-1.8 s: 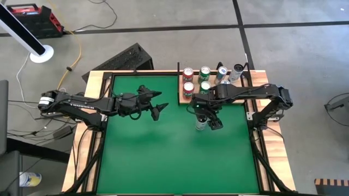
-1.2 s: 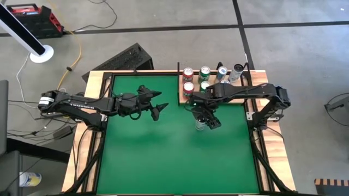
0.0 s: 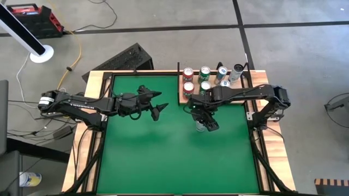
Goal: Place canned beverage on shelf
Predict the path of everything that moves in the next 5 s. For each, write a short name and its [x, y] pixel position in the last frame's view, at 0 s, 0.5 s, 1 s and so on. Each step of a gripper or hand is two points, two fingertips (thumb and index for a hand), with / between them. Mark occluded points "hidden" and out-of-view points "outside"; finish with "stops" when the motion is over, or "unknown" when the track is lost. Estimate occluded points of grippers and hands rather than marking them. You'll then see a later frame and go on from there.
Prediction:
silver can with black lid: [201, 122] [210, 113] [225, 100] [235, 90] [234, 89] [239, 85] stops
human hand: outside outside outside outside outside outside [318, 111]/[317, 115] [296, 105]/[295, 110] outside outside [287, 121]/[282, 123]
robot's right gripper: [204, 125]/[200, 116] [212, 116]/[210, 106] [232, 101]/[233, 92] [236, 93]/[239, 84] [235, 92]/[238, 83] [238, 88]/[242, 80] [236, 84]/[240, 76] [237, 88]/[241, 80] [236, 88]/[240, 81] [236, 89]/[241, 80] [237, 89]/[243, 79]

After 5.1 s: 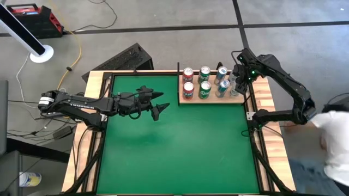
robot's left gripper: [164, 94]/[170, 103] [164, 94]/[170, 103] [164, 94]/[170, 103] [161, 88]/[166, 98] [153, 84]/[156, 95] [149, 94]/[151, 102] [137, 98]/[138, 102] [136, 102]/[137, 105] [137, 105]/[137, 107] [138, 108]/[138, 108] [138, 111]/[138, 111]
robot's right gripper: [237, 88]/[243, 78] [239, 88]/[244, 78] [241, 82]/[247, 71] [226, 81]/[231, 70] [215, 99]/[215, 96] [210, 107]/[210, 107] [210, 108]/[210, 108] [207, 110]/[207, 110] [212, 113]/[212, 112] [215, 119]/[215, 119] [217, 117]/[217, 117]

